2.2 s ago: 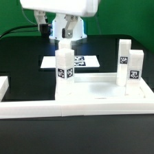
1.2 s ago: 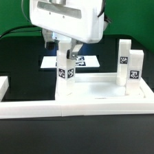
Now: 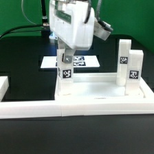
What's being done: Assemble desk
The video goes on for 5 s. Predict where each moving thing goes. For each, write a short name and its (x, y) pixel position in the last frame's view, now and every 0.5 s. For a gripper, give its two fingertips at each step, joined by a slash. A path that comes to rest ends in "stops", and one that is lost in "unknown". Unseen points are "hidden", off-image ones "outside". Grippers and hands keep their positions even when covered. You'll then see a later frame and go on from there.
white desk leg with tags: (65, 74) (62, 74) stops
gripper: (63, 57)/(66, 61) (63, 59)/(58, 61) (68, 59)/(55, 62) (58, 51)/(60, 56) (54, 51)/(69, 56) (53, 56)/(78, 60) (48, 55)/(75, 57) (49, 56)/(77, 56) (43, 55)/(68, 51) (40, 59)/(63, 52) (48, 60)/(73, 54)

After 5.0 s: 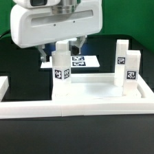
white desk leg with tags: (62, 74) (63, 74) (57, 75) (61, 75) (66, 75) stops
white desk top with attached legs: (95, 85) (95, 85) (89, 85) (93, 85) (98, 84) stops
gripper: (48, 60)/(73, 54) (53, 58)/(66, 56) (51, 58)/(64, 59) (60, 59)/(70, 62) (70, 59)/(74, 63) (66, 57)/(75, 64) (65, 57)/(76, 65) (65, 57)/(76, 65) (59, 55)/(72, 59) (52, 54)/(71, 57) (47, 56)/(73, 57)

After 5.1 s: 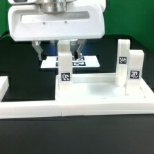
white desk leg with tags: (65, 75) (63, 75) (59, 75) (54, 75) (55, 76) (56, 76) (56, 76) (54, 76) (51, 76) (55, 76) (63, 76)
white desk top with attached legs: (98, 84) (96, 85) (93, 85) (89, 85) (88, 85) (88, 85) (88, 85) (88, 85) (86, 85) (90, 85) (97, 84)
gripper: (45, 57)/(73, 57) (46, 66)/(74, 64) (57, 65)/(62, 65) (59, 65)/(59, 65) (53, 56)/(70, 55) (35, 55)/(65, 51) (36, 65)/(66, 63) (43, 68)/(61, 67) (46, 67)/(58, 68) (51, 66)/(57, 70) (66, 66)/(66, 70)

